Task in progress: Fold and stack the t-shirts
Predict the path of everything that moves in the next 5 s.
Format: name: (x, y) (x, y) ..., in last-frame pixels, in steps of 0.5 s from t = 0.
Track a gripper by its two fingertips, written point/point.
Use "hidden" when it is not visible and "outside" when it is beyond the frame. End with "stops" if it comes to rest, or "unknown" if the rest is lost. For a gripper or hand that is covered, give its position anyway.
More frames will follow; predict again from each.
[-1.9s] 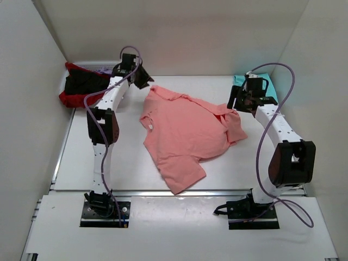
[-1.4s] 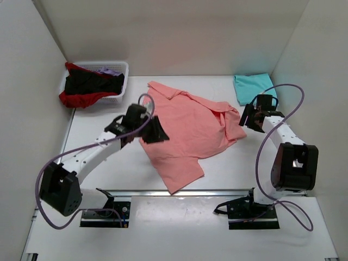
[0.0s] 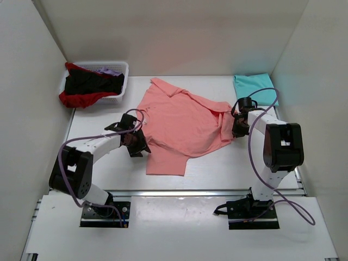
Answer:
pink t-shirt: (183, 125) (183, 125) (183, 120) (192, 111) (194, 103) (176, 85) (185, 126) (185, 134) (182, 74) (180, 117) (182, 127)
robot's left gripper: (143, 155)/(151, 152) (147, 164)/(156, 161) (154, 147)/(154, 147) (123, 50)/(123, 50) (150, 68)/(150, 68) (129, 45)/(129, 45) (142, 154)/(142, 154) (148, 114)/(148, 114) (131, 68)/(131, 68) (143, 162)/(143, 162) (140, 165)/(140, 165)
robot's right gripper: (235, 136)/(237, 137) (235, 138)/(237, 138) (236, 135)/(238, 135) (262, 98)/(264, 99) (240, 84)/(242, 84) (255, 65)/(257, 66) (248, 141)/(249, 141) (238, 120)/(239, 121) (255, 81)/(256, 81) (240, 155)/(241, 155) (238, 173)/(239, 174)

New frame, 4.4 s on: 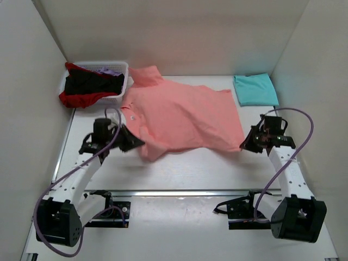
pink t-shirt: (179, 115) (182, 125) (184, 134) (183, 132) (182, 129) (182, 128) (182, 128) (182, 128) (182, 131) (182, 138) (181, 146)
robot's left gripper: (145, 143)/(145, 143) (142, 167)/(142, 167) (133, 145)/(133, 145) (133, 133)/(133, 133) (135, 127)/(135, 127) (128, 125)/(138, 113) (129, 135)/(141, 124) (118, 150)/(132, 141) (121, 151)/(136, 145) (116, 170)/(133, 165) (111, 174)/(129, 168)
robot's right gripper: (241, 146)/(243, 146) (237, 171)/(238, 172) (242, 168)/(243, 169) (245, 163)/(246, 164) (245, 155)/(246, 156) (243, 140)/(252, 148) (232, 135)/(242, 141) (218, 149)/(228, 153) (219, 151)/(230, 154) (228, 154)/(239, 157) (229, 164)/(240, 166)

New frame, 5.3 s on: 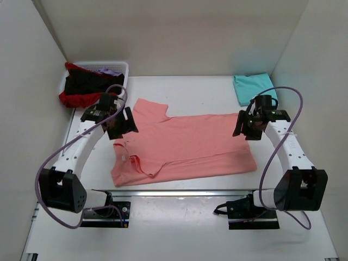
pink t-shirt: (181, 146) (181, 146) (181, 146) (181, 146) (181, 146) (182, 146) (182, 144) (183, 145) (183, 150) (183, 153) (182, 154)
robot's left gripper: (124, 136)/(137, 131) (132, 117)/(140, 114) (126, 113)/(137, 111) (135, 115)/(136, 115) (137, 114)/(137, 114) (138, 110)/(138, 110) (137, 105)/(137, 105) (135, 111)/(135, 111) (132, 121)/(132, 121) (129, 134)/(129, 134) (129, 138)/(129, 138)
robot's right gripper: (234, 135)/(246, 138) (229, 125)/(239, 128) (227, 119)/(237, 122) (234, 117)/(243, 120) (235, 108)/(244, 112) (236, 113)/(243, 115) (239, 115)/(241, 116) (246, 119)/(247, 119) (244, 129)/(246, 130) (246, 132)/(248, 133) (246, 139)/(247, 140)

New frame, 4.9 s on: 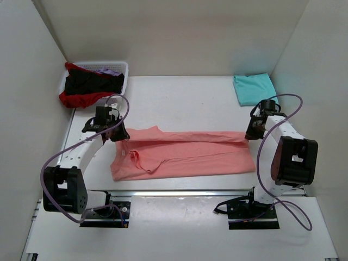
pink t-shirt: (182, 154) (181, 155) (181, 156) (181, 156) (181, 156) (181, 156) (181, 164) (183, 163) (196, 145) (195, 140) (187, 137)
robot's left gripper: (129, 136)/(129, 136) (126, 144)/(126, 144) (121, 148)/(129, 146) (123, 146)/(130, 143) (127, 137)/(133, 133) (129, 139)/(135, 135) (133, 144)/(138, 140) (148, 153)/(152, 151) (171, 121)/(174, 120) (183, 103)/(184, 102) (182, 92)/(182, 90)
robot's right gripper: (246, 138)/(247, 138) (247, 141)/(249, 142) (248, 144)/(253, 146) (222, 129)/(225, 129) (200, 134)/(202, 134) (191, 148)/(192, 148) (194, 164)/(195, 164) (213, 149)/(216, 149) (218, 159)/(222, 159) (188, 158)/(190, 158) (181, 139)/(184, 138)

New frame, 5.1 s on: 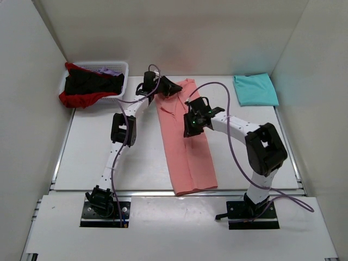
pink t-shirt: (185, 137) (185, 137) (185, 137) (185, 137) (184, 137) (182, 134) (182, 120) stops
robot's left gripper: (182, 90)/(182, 88) (183, 103)/(190, 102) (158, 180)/(165, 177) (170, 185)/(178, 182) (176, 188)/(176, 188) (164, 175)/(164, 175) (166, 135)/(166, 135) (159, 123)/(165, 117) (157, 138)/(163, 133) (161, 154)/(168, 149) (165, 151)/(165, 151)
robot's right gripper: (184, 136)/(187, 136) (208, 149)/(217, 149) (214, 175)/(224, 177) (211, 182)/(218, 183) (211, 185)/(212, 185) (206, 181)/(207, 181) (204, 133)/(205, 133) (196, 115)/(202, 116) (207, 132)/(218, 135) (200, 145)/(209, 150) (202, 150)/(203, 151)

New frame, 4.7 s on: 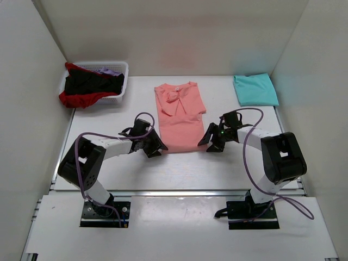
pink t-shirt: (181, 118) (181, 121) (179, 138) (179, 141) (179, 132) (180, 129) (180, 129) (179, 130) (216, 97) (241, 86) (252, 82)
robot's left gripper: (161, 154)/(167, 149) (163, 155)/(163, 155) (157, 178)/(157, 178) (158, 155)/(158, 155) (150, 112)/(158, 99) (161, 115)/(169, 103) (164, 133)/(174, 122) (163, 133)/(173, 122) (152, 120)/(163, 110) (149, 129)/(160, 119) (151, 131)/(163, 122)
robot's right gripper: (199, 144)/(207, 150) (201, 154)/(202, 154) (203, 183)/(204, 183) (205, 159)/(206, 160) (195, 98)/(203, 103) (202, 113)/(213, 117) (190, 121)/(202, 124) (187, 126)/(189, 127) (220, 95)/(222, 95) (250, 79)/(253, 79) (259, 81)/(262, 81)

